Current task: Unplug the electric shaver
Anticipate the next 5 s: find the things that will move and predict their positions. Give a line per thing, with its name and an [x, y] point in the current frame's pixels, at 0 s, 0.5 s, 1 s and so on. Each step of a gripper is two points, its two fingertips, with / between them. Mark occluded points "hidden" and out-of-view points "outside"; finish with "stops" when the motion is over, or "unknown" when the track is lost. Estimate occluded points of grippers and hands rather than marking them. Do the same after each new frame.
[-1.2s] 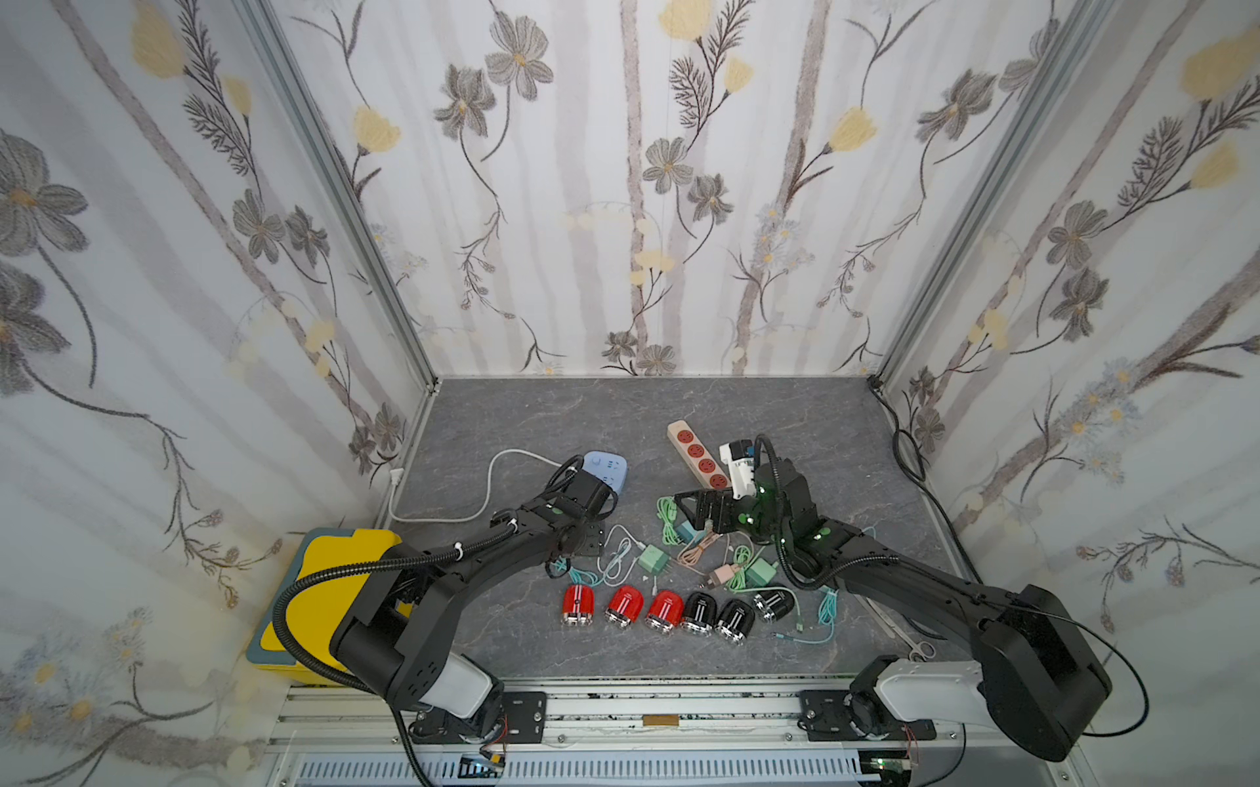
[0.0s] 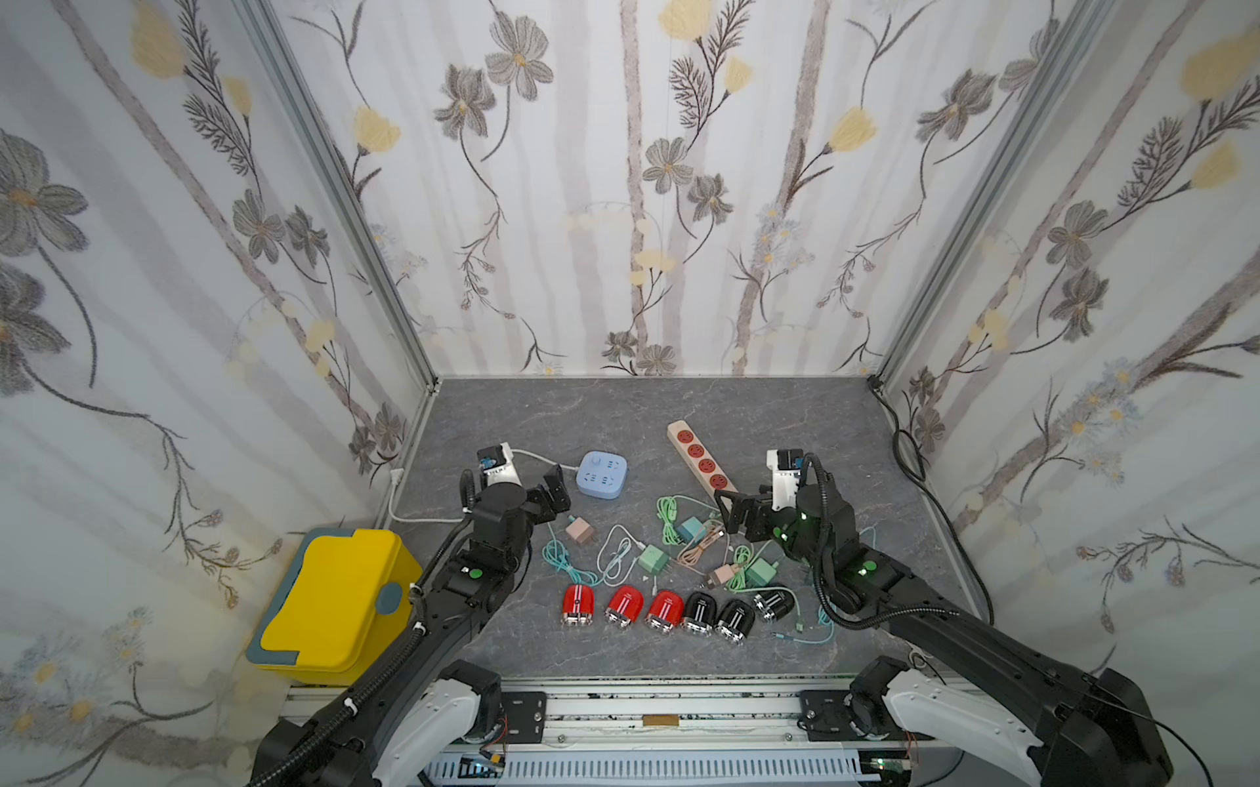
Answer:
robot's left gripper: [509, 482]/[558, 469] [465, 486]/[516, 470] [457, 491]/[508, 477] [463, 491]/[513, 480] [470, 477]/[518, 469] stops
robot's right gripper: [716, 492]/[758, 488] [757, 484]/[806, 488] [776, 480]/[828, 486] [802, 482]/[855, 490] [811, 481]/[863, 490] [822, 484]/[873, 495] [823, 477]/[874, 486] [819, 476]/[869, 484] [816, 477]/[865, 483] [811, 476]/[859, 476] [809, 476]/[856, 477]

